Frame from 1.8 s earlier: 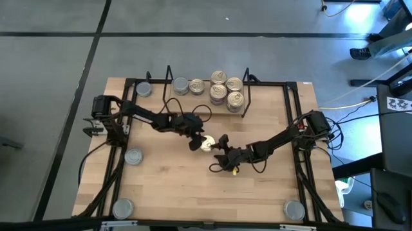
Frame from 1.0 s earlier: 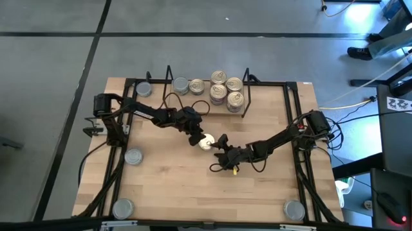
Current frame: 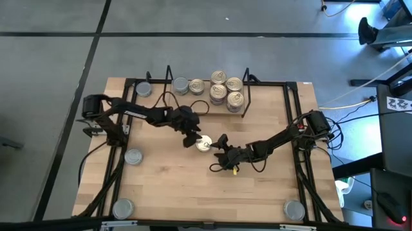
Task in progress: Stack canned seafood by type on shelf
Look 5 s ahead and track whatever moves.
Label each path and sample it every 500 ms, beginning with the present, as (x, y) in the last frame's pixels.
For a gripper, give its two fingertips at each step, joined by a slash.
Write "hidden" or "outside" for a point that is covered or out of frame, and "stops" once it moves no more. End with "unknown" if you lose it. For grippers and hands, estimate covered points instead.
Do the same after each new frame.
gold pull-tab can: (203, 144) (205, 144) (207, 144) (208, 142) (208, 142) (208, 143) (208, 144) (204, 131) (197, 102) (197, 86) (197, 84)
robot's left gripper: (201, 131)/(202, 138) (200, 138)/(200, 141) (203, 139)/(203, 140) (204, 137)/(204, 137) (204, 137)/(204, 137) (203, 138)/(203, 138) (202, 136)/(202, 136) (191, 134)/(191, 134) (179, 135)/(179, 136) stops
robot's right gripper: (214, 154)/(211, 146) (213, 157)/(210, 147) (212, 158)/(209, 148) (214, 153)/(211, 145) (212, 149)/(208, 141) (211, 144)/(209, 138) (211, 144)/(210, 138) (207, 131)/(207, 124) (199, 101)/(200, 94) (198, 83)/(199, 76) (200, 82)/(201, 75)

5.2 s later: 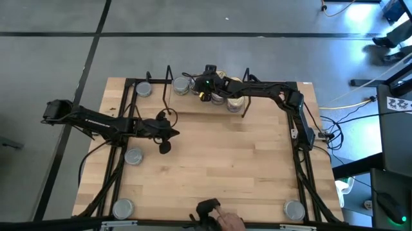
robot's left gripper: (180, 133)/(180, 133) (180, 133)/(180, 133) (180, 133)/(180, 133) (180, 133)/(180, 133) (180, 133)/(180, 133) (180, 133)/(180, 133) (180, 133)/(180, 133) (181, 131)/(181, 132) (171, 134)/(172, 142) (136, 155)/(139, 162) (143, 158)/(144, 166)
robot's right gripper: (200, 82)/(201, 75) (199, 86)/(201, 74) (203, 85)/(205, 74) (202, 87)/(203, 77) (204, 86)/(206, 75) (205, 84)/(206, 73) (205, 86)/(206, 75) (202, 137)/(198, 125) (219, 152)/(217, 140) (205, 154)/(203, 142) (206, 160)/(204, 147)

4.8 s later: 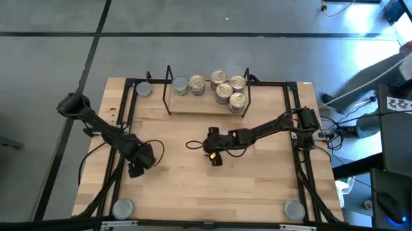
silver can: hidden hidden (190, 155) (192, 155) (193, 155) (194, 154) (198, 150) (197, 148) (196, 147) (196, 146) (200, 139)
robot's left gripper: (133, 155)/(135, 163) (161, 155)/(161, 163) (191, 154)/(189, 162) (192, 150)/(190, 158) (190, 149)/(189, 157) (191, 148)/(190, 156) (193, 145)/(192, 152) (193, 143)/(193, 149) (193, 142)/(193, 149) (193, 142)/(193, 148) (185, 135)/(185, 142)
robot's right gripper: (204, 155)/(203, 143) (212, 158)/(210, 146) (220, 157)/(218, 145) (209, 160)/(207, 147) (201, 164)/(198, 151) (200, 166)/(196, 154) (202, 160)/(197, 150) (204, 154)/(198, 146) (201, 152)/(196, 145) (200, 149)/(198, 145) (203, 146)/(202, 141)

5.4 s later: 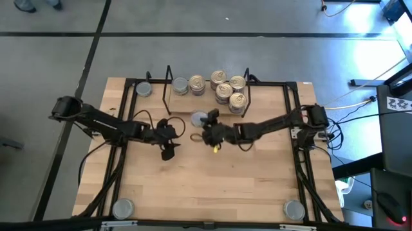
silver can: (200, 119) (203, 104) (196, 105) (189, 105) (184, 105) stops
robot's left gripper: (179, 137)/(180, 145) (180, 137)/(182, 145) (181, 137)/(182, 144) (181, 137)/(182, 144) (176, 140)/(178, 147) (172, 143)/(174, 150) (172, 143)/(174, 150) (174, 145)/(175, 152) (170, 161)/(171, 169) (141, 194)/(144, 202) (134, 202)/(137, 210)
robot's right gripper: (201, 124)/(201, 119) (203, 109)/(203, 103) (202, 109)/(202, 104) (194, 109)/(195, 104) (185, 109)/(186, 103) (182, 110)/(184, 101) (182, 110)/(185, 100) (184, 126)/(185, 115) (210, 145)/(210, 137) (208, 148)/(208, 141) (207, 149)/(207, 142)

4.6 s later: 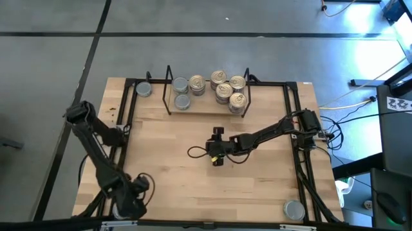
silver can: (123, 209) (123, 209) (123, 209) hidden hidden hidden hidden (185, 160) (184, 158) (183, 155) (183, 151)
robot's left gripper: (136, 198)/(140, 206) (135, 201)/(137, 209) (142, 195)/(143, 204) (121, 203)/(124, 211) (148, 191)/(149, 200) (175, 168)/(174, 176) (187, 156)/(187, 165) (186, 159)/(185, 167) (186, 155)/(185, 163) (184, 151)/(184, 158) (184, 146)/(184, 153)
robot's right gripper: (207, 148)/(207, 141) (207, 149)/(207, 142) (207, 149)/(207, 142) (207, 149)/(207, 141) (207, 149)/(207, 141) (207, 149)/(207, 141) (210, 151)/(210, 141) (200, 163)/(197, 148) (198, 165)/(194, 151) (195, 167)/(190, 155) (190, 165)/(184, 154)

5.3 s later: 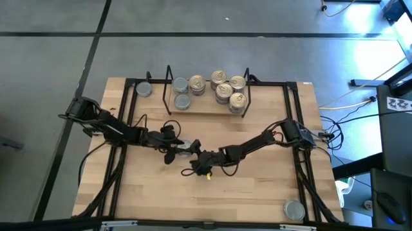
silver can: (184, 148) (183, 151) (181, 150) (179, 148) (179, 148) (179, 148) (178, 146) (176, 145) (178, 140) (184, 131) (187, 117)
robot's left gripper: (184, 144)/(185, 150) (183, 147)/(183, 155) (179, 147)/(178, 154) (176, 144)/(176, 151) (177, 144)/(176, 151) (177, 144)/(176, 151) (176, 143)/(176, 150) (176, 142)/(176, 149) (176, 140)/(177, 147) (175, 135)/(176, 143) (172, 136)/(174, 143)
robot's right gripper: (190, 161)/(185, 150) (190, 161)/(186, 149) (189, 163)/(185, 150) (187, 157)/(184, 144) (189, 155)/(183, 145) (187, 153)/(180, 143) (185, 151)/(178, 143) (183, 148)/(180, 142) (183, 146)/(181, 142) (193, 137)/(191, 133) (192, 118)/(191, 114)

